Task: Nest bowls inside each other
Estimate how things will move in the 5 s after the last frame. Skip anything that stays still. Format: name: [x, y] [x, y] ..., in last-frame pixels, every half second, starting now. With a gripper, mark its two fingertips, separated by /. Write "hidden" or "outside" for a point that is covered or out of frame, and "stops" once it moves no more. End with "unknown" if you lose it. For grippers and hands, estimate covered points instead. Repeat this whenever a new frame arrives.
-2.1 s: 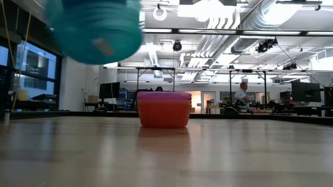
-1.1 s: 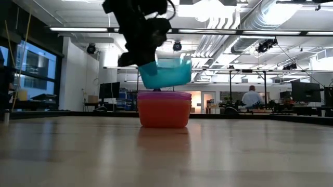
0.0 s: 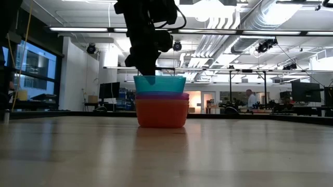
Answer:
teal bowl: [160, 89] [158, 88] [156, 94] [161, 100] stops
lime green bowl: hidden hidden hidden hidden hidden hidden [327, 92] [273, 76] [219, 59] [176, 62] [167, 73]
robot's left gripper: [152, 84]/[152, 84] [151, 84]/[151, 84] [150, 88]/[150, 88] [161, 90]/[163, 88] [159, 89]/[164, 85] [157, 48]/[159, 39] [126, 20]/[128, 13] [101, 28]/[101, 20] [93, 20]/[92, 11] [91, 24]/[90, 14] [92, 23]/[91, 13]
robot's right gripper: outside outside outside outside outside outside outside [305, 43]/[305, 43] [234, 47]/[234, 47] [193, 68]/[193, 68] [190, 76]/[190, 76]

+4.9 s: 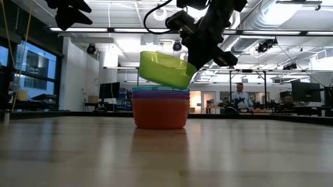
teal bowl: [161, 100] [168, 100] [170, 100] [173, 100] [176, 100] stops
lime green bowl: [166, 70] [169, 86] [171, 89] [173, 92] [176, 95] stops
purple bowl: [161, 106] [168, 106] [170, 106] [173, 106] [176, 106] stops
orange bowl: [161, 114] [167, 114] [170, 114] [173, 114] [176, 114] stops
robot's left gripper: [92, 23]/[91, 13] [92, 23]/[91, 13] [93, 23]/[92, 12] [94, 21]/[93, 10] [94, 21]/[94, 11] outside outside outside outside outside outside
robot's right gripper: [190, 76]/[190, 76] [191, 87]/[191, 87] [202, 90]/[202, 90] [201, 89]/[201, 90] [193, 76]/[200, 80] [175, 7]/[176, 14] outside outside outside outside outside

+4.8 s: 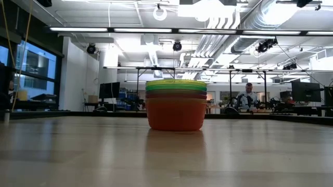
robot's left gripper: outside outside outside outside [87, 23]/[81, 14] [79, 33]/[67, 25] stops
robot's right gripper: outside outside outside outside/[269, 1] [260, 20]/[258, 25] [263, 45]/[259, 49] [265, 43]/[260, 48] [266, 42]/[261, 47] stops

